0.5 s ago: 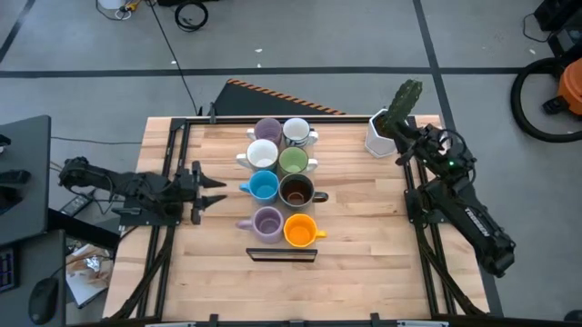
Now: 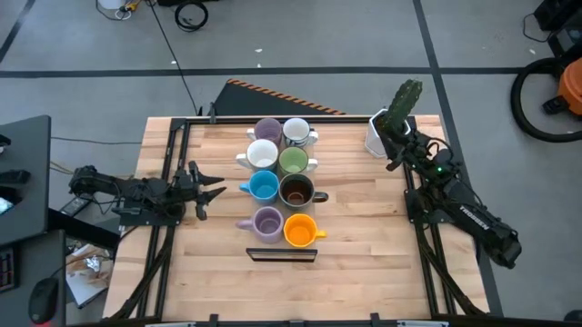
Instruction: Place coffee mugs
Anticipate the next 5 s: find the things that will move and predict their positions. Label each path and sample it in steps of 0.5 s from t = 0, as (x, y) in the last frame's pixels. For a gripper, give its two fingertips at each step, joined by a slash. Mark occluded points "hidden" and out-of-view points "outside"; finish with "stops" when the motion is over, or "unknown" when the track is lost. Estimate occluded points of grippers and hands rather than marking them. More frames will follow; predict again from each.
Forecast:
robot's right gripper: (380, 135)/(385, 129) (373, 144)/(378, 138) (363, 170)/(366, 161) (362, 191)/(361, 180) stops

